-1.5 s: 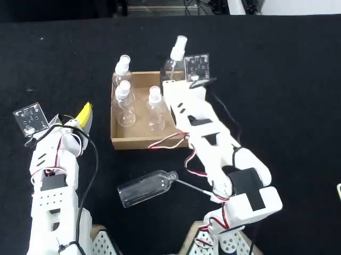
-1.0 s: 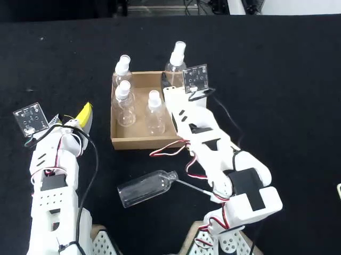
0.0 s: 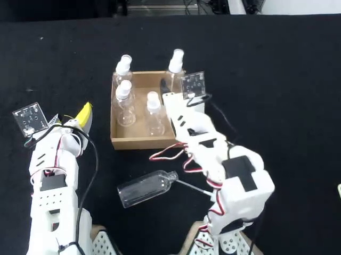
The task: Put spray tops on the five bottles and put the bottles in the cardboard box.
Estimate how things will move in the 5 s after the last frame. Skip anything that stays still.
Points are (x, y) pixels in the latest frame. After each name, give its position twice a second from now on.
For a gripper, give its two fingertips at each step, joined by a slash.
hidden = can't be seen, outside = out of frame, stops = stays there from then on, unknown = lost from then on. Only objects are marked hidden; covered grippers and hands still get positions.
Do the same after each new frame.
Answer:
left gripper: (59, 114)/(89, 103) (59, 114)/(89, 103) (59, 114)/(89, 103) (59, 114)/(89, 103) (59, 114)/(89, 103) (59, 114)/(89, 103) (59, 114)/(89, 103) (59, 114)/(89, 103) (59, 114)/(89, 103) (59, 114)/(89, 103) (70, 133)/(100, 129)
right gripper: (163, 79)/(186, 75) (164, 78)/(190, 73) (165, 77)/(193, 71) (165, 77)/(200, 71) (166, 77)/(203, 71) (167, 75)/(204, 69) (167, 76)/(205, 70) (167, 80)/(206, 73) (183, 83)/(221, 80) (199, 87)/(237, 86) (213, 115)/(248, 111)

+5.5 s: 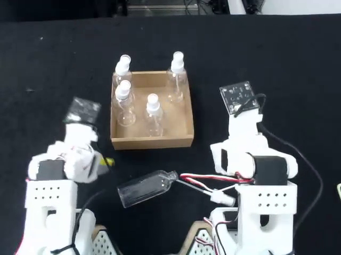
clear plastic bottle: (147, 188) (150, 192) (165, 205) (162, 205) stops
left gripper: (85, 157)/(114, 162) (108, 170)/(132, 183) (135, 184)/(155, 200) (118, 178)/(140, 192) (64, 155)/(92, 153) (53, 155)/(80, 149) (52, 153)/(79, 146) (51, 152)/(79, 144) stops
right gripper: (226, 149)/(258, 142) (252, 154)/(285, 152) (259, 153)/(292, 156) (218, 162)/(249, 154) (174, 179)/(199, 160) (158, 186)/(186, 174) (154, 186)/(183, 178) (150, 186)/(179, 181) (148, 189)/(177, 185) (149, 196)/(177, 191) (149, 198)/(174, 192)

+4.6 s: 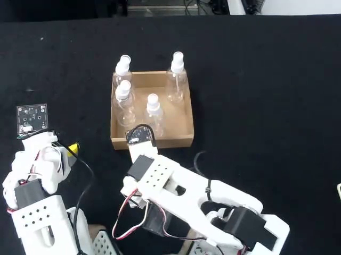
clear plastic bottle: (162, 206) (160, 206) (155, 207) (145, 198) (145, 189) (149, 187) stops
white spray top with tube: (209, 192) (209, 192) (209, 192) (209, 192) (209, 192) (209, 192) (209, 192) (209, 192) (213, 186) (219, 177) (225, 169)
left gripper: (51, 151)/(78, 143) (51, 151)/(78, 143) (50, 150)/(77, 142) (41, 151)/(68, 141) (35, 157)/(61, 144) stops
right gripper: (150, 198)/(177, 192) (149, 198)/(173, 192) (144, 198)/(166, 191) (133, 196)/(153, 185) (133, 190)/(152, 175) (148, 194)/(163, 173) (206, 193)/(212, 169) (216, 202)/(221, 184) (217, 198)/(223, 184) (219, 190)/(227, 180) (221, 182)/(230, 175)

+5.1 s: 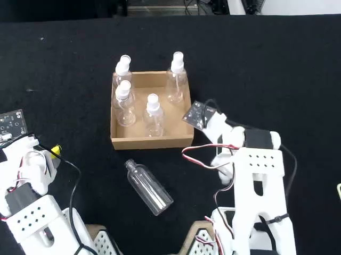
clear plastic bottle: (149, 188) (149, 188) (149, 188) (149, 188) (149, 188) (149, 188) (149, 188) (149, 187) (149, 186) (152, 186) (165, 193)
white spray top with tube: (226, 167) (221, 163) (216, 159) (211, 151) (224, 98) (145, 109) (97, 131) (89, 148) (88, 165) (87, 168) (87, 168)
left gripper: (35, 158)/(60, 145) (35, 159)/(60, 146) (36, 159)/(61, 147) (36, 159)/(61, 147) (35, 159)/(61, 147) (17, 158)/(41, 144) (9, 163)/(31, 148) (13, 163)/(35, 147) (19, 160)/(42, 145) stops
right gripper: (221, 180)/(231, 174) (217, 175)/(227, 169) (213, 170)/(223, 165) (210, 163)/(221, 158) (227, 121)/(239, 114) (158, 131)/(167, 120) (109, 151)/(120, 140) (119, 168)/(132, 153) (140, 185)/(156, 165) (144, 186)/(165, 172) (151, 192)/(170, 180)

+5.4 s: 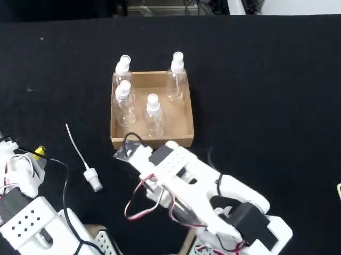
clear plastic bottle: (174, 201) hidden hidden hidden hidden (283, 155) (280, 153) (274, 148) (252, 130) (236, 129) (227, 136)
white spray top with tube: (87, 168) (87, 168) (87, 168) (87, 168) (87, 168) (87, 168) (87, 168) (87, 168) (87, 168) (87, 168) (79, 166)
left gripper: (20, 161)/(43, 146) (19, 160)/(42, 145) (23, 156)/(48, 142) (24, 156)/(49, 142) (25, 156)/(50, 142) (26, 156)/(51, 142) (26, 156)/(51, 142) (29, 155)/(54, 143) (48, 153)/(74, 148) (69, 164)/(94, 162) (73, 175)/(95, 178)
right gripper: (158, 200)/(173, 184) (218, 171)/(227, 151) (269, 155)/(288, 143) (270, 154)/(290, 144) (272, 153)/(292, 144) (271, 152)/(292, 144) (269, 149)/(290, 141) (262, 143)/(284, 136) (238, 120)/(263, 117) (221, 116)/(248, 114) (212, 124)/(239, 120)

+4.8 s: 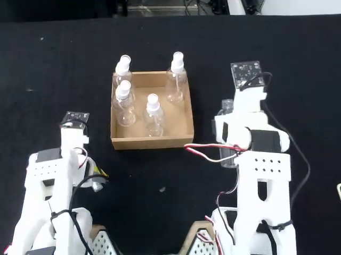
clear plastic bottle: (229, 135) (224, 138) (222, 139) (222, 139) (222, 139) (222, 139) (222, 139) (225, 137) (219, 133) (206, 138) (204, 139)
white spray top with tube: (87, 168) (62, 164) (41, 177) (48, 176) (48, 176) (45, 182) (43, 187) (25, 160) (30, 97) (130, 34) (174, 43)
left gripper: (84, 176)/(108, 176) (53, 175)/(68, 180) (30, 185)/(42, 199) (29, 189)/(53, 190) (30, 192)/(42, 164) (28, 190)/(36, 170) (26, 188)/(31, 177) (8, 155)/(13, 147) (7, 68)/(19, 59) (111, 11)/(143, 9) (161, 17)/(188, 19)
right gripper: (214, 123)/(240, 120) (208, 125)/(236, 122) (206, 127)/(233, 123) (206, 127)/(233, 123) (206, 127)/(233, 123) (206, 127)/(233, 123) (206, 127)/(233, 123) (209, 124)/(237, 120) (202, 117)/(232, 113) (187, 123)/(215, 114) (184, 125)/(212, 116)

